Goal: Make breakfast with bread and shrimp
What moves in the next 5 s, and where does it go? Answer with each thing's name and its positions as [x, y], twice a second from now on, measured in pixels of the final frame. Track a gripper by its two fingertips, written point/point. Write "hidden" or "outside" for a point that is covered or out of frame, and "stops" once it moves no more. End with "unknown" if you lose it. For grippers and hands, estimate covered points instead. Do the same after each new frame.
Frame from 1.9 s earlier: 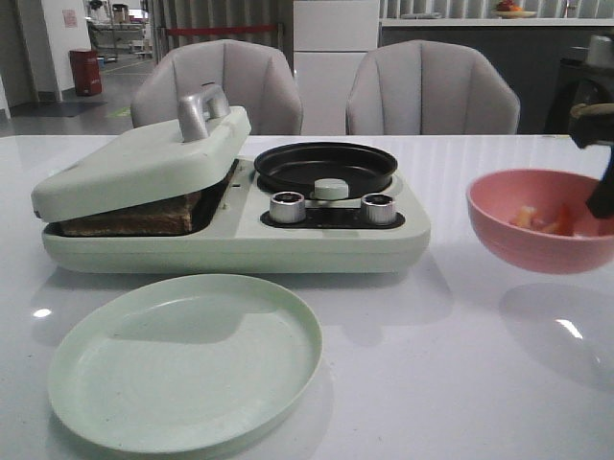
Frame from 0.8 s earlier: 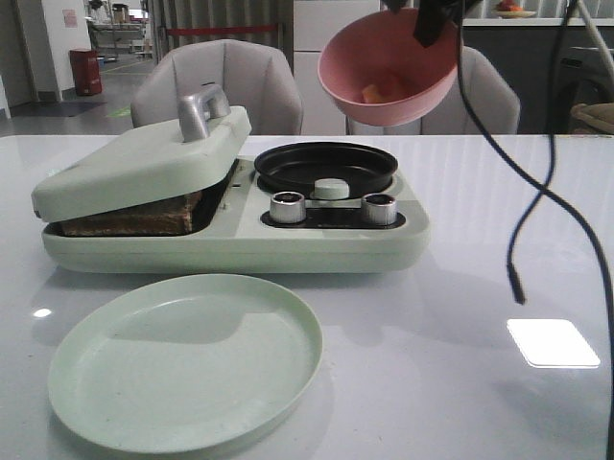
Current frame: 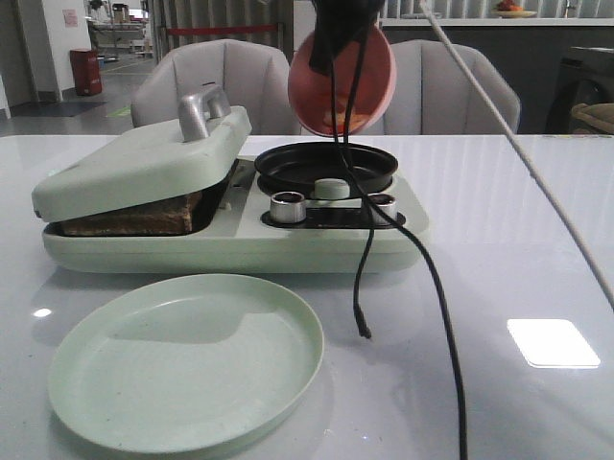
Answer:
pink bowl: [342, 79] [348, 33] [353, 17] [355, 6] [354, 3] [355, 1] [351, 19] [464, 82] [543, 124] [536, 173] [525, 222]
shrimp: [353, 120] [355, 77] [351, 133] [349, 170] stops
shrimp: [338, 117] [341, 72] [346, 60] [350, 51] [349, 48] [321, 121] [298, 178] stops
robot's right gripper: [353, 35]/[360, 20] outside outside outside outside outside outside [497, 54]/[512, 44] [589, 106]/[608, 103] [572, 189]/[591, 190] [562, 223]/[583, 225]

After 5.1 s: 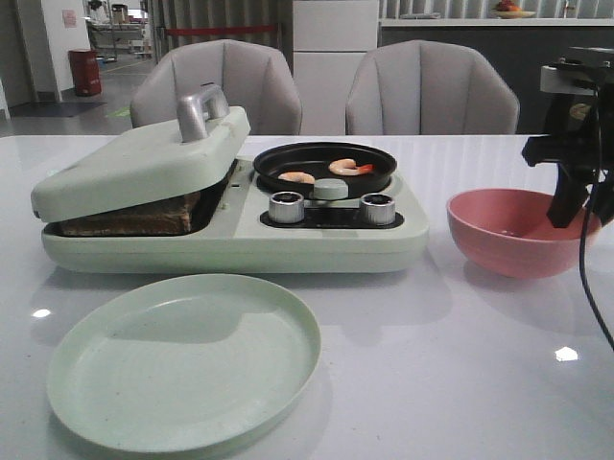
robot's right gripper: [557, 223]/[589, 226] [581, 152]/outside outside outside stops

